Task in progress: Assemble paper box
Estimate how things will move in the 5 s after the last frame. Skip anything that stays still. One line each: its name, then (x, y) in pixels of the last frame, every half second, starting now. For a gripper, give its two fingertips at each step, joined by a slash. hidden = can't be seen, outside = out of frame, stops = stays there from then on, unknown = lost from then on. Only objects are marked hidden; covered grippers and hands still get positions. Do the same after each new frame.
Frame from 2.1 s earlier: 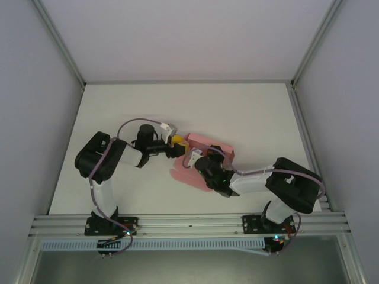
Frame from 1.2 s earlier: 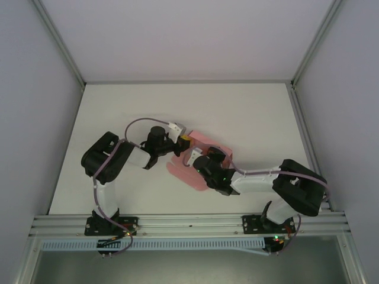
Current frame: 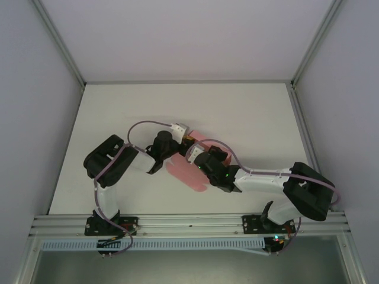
pink paper box: (198, 160) (198, 160) (198, 160) (199, 159) (198, 160) (197, 161) (191, 158) (188, 155) (186, 153) stops
robot's left gripper: (191, 135)/(195, 137) (191, 138)/(194, 140) (190, 140)/(194, 142) (196, 135)/(196, 135) (190, 136)/(190, 136) (185, 136)/(189, 137) (187, 136)/(187, 136) (169, 126)/(169, 126) (166, 128)/(166, 128) (167, 130)/(167, 130) (167, 132)/(167, 132)
robot's right gripper: (212, 148)/(212, 148) (213, 147)/(213, 147) (213, 147)/(213, 147) (213, 146)/(213, 146) (211, 146)/(211, 145) (211, 145)/(211, 145) (211, 146)/(213, 143) (213, 129)/(238, 119) (213, 128)/(236, 122) (216, 115)/(238, 110) (208, 131)/(228, 123)

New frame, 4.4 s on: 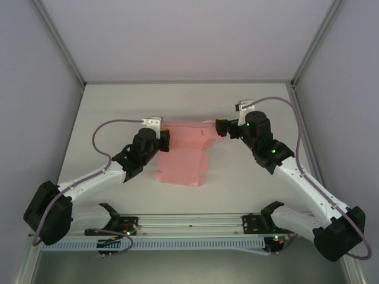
robot's right gripper: (220, 118)/(242, 113) (208, 126)/(228, 119) (199, 133)/(217, 124) (205, 129)/(227, 123) (219, 142)/(241, 137) (205, 139)/(226, 133) (202, 137)/(223, 130) (235, 132)/(257, 132) (209, 141)/(218, 136) (195, 144)/(202, 138) (196, 136)/(201, 133)

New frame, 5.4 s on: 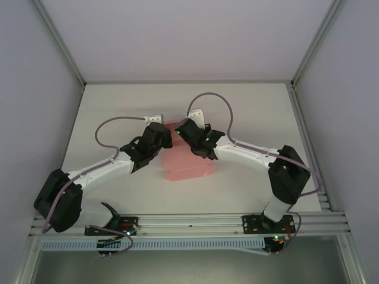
pink paper box: (186, 149) (186, 148) (185, 149) (182, 150) (177, 155) (175, 162) (181, 167) (185, 166) (185, 165) (181, 160) (176, 155)
robot's left gripper: (165, 131)/(166, 131) (164, 131)/(164, 131) (165, 131)/(165, 131) (156, 131)/(156, 131) (162, 131)/(162, 131) (179, 139)/(179, 139) (189, 150)/(189, 151) (189, 138)/(194, 153) (171, 112)/(189, 127) (125, 130)/(147, 127) (122, 131)/(145, 128)
robot's right gripper: (200, 126)/(201, 126) (203, 127)/(204, 126) (201, 123)/(207, 123) (189, 128)/(210, 120) (209, 127)/(231, 122) (227, 135)/(250, 134) (232, 137)/(256, 137) (232, 140)/(255, 140) (211, 150)/(230, 140) (188, 157)/(193, 139) (185, 152)/(187, 147)

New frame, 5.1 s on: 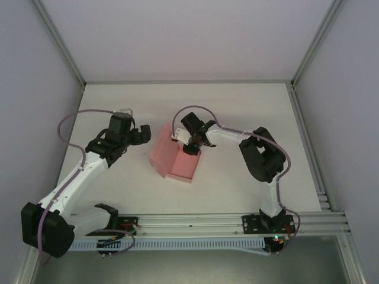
pink paper box: (175, 154) (182, 146) (189, 142) (189, 141) (189, 141) (189, 141) (188, 141) (191, 135) (193, 129) stops
robot's left gripper: (122, 131)/(144, 128) (120, 131)/(142, 127) (127, 131)/(149, 129) (155, 126)/(171, 134) (165, 127)/(173, 133) (168, 129)/(172, 133) (172, 126)/(172, 127) (172, 120)/(172, 120) (175, 116)/(175, 116) (175, 115)/(175, 115) (177, 119)/(177, 119)
robot's right gripper: (186, 149)/(187, 146) (200, 148)/(201, 147) (199, 151)/(208, 150) (206, 125)/(227, 120) (203, 129)/(212, 122) (205, 132)/(211, 127) (208, 131)/(209, 130) (208, 125)/(208, 125) (211, 119)/(211, 119) (210, 115)/(210, 115) (209, 120)/(209, 120)

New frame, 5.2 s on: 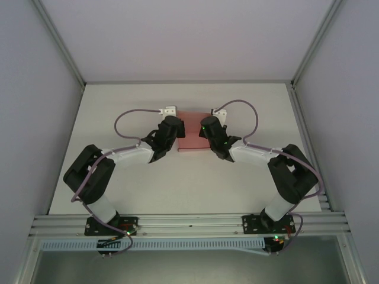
pink paper box: (194, 131) (191, 135) (189, 142) (189, 148) (189, 151) stops
robot's left gripper: (178, 119)/(178, 119) (176, 128)/(176, 128) (173, 136)/(181, 136) (155, 138)/(175, 137) (149, 130)/(168, 124) (163, 146)/(177, 142) (168, 149)/(178, 146) (172, 149)/(179, 147) (175, 148)/(178, 147) stops
robot's right gripper: (209, 121)/(210, 121) (207, 130)/(207, 130) (207, 135)/(207, 135) (206, 138)/(207, 138) (204, 143)/(207, 142) (204, 148)/(208, 147) (213, 162)/(224, 161) (212, 156)/(232, 157) (213, 157)/(232, 161) (204, 152)/(220, 159) (200, 146)/(210, 153)

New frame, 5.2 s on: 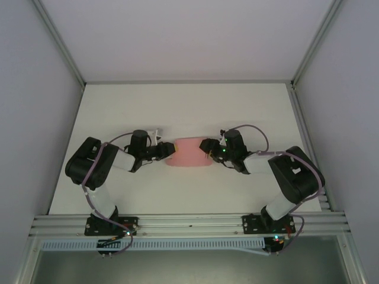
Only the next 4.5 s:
pink paper box: (191, 152) (192, 150) (198, 148) (198, 150) (201, 153) (202, 152) (201, 150) (199, 152) (191, 156) (188, 161)
robot's left gripper: (176, 149)/(178, 148) (166, 135)/(180, 134) (182, 137)/(195, 154) (186, 149)/(196, 170) (182, 144)/(192, 165) (185, 149)/(192, 163) (189, 151)/(193, 159) (189, 152)/(193, 160) (180, 153)/(183, 161) (182, 155)/(184, 164)
robot's right gripper: (199, 145)/(205, 150) (202, 143)/(207, 147) (208, 140)/(212, 146) (208, 141)/(211, 147) (208, 145)/(211, 152) (208, 144)/(211, 151) (208, 141)/(211, 149) (207, 138)/(214, 156) (236, 130)/(252, 139) (222, 141)/(237, 137)

